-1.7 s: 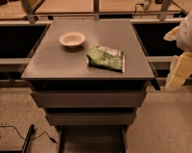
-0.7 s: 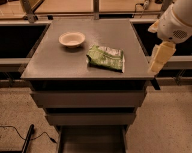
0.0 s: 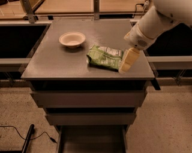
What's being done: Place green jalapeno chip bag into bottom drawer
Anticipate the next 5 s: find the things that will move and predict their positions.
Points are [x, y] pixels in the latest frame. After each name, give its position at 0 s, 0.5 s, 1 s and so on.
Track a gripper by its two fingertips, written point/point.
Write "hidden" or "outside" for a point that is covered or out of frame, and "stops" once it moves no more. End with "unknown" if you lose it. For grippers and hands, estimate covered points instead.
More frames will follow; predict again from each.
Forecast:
green jalapeno chip bag: [106, 58] [105, 59] [104, 59] [103, 60] [102, 58] [106, 57] [117, 59] [125, 68] [130, 90] [138, 118] [143, 132]
robot gripper: [121, 72]/[125, 38] [116, 72]/[119, 42] [110, 72]/[114, 47] [106, 72]/[109, 52] [106, 67]/[108, 56] [111, 62]/[112, 58] [123, 62]/[124, 58] [132, 70]/[134, 66] [136, 93]/[138, 90] [144, 121]/[145, 117] [149, 134]/[151, 131]

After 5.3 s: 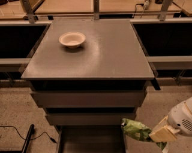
green jalapeno chip bag: [144, 133] [141, 132] [133, 126] [124, 125] [123, 128] [119, 134] [117, 138] [116, 139] [116, 140] [112, 144] [111, 145]
robot gripper: [150, 136]/[151, 133] [147, 136]/[148, 133] [139, 131]/[141, 128] [129, 130]/[131, 127] [128, 132]/[129, 130] [123, 137]/[124, 135] [119, 141]/[120, 140] [118, 142]/[118, 141] [117, 143]/[118, 141] [116, 143]/[115, 142] [117, 146]/[117, 143]

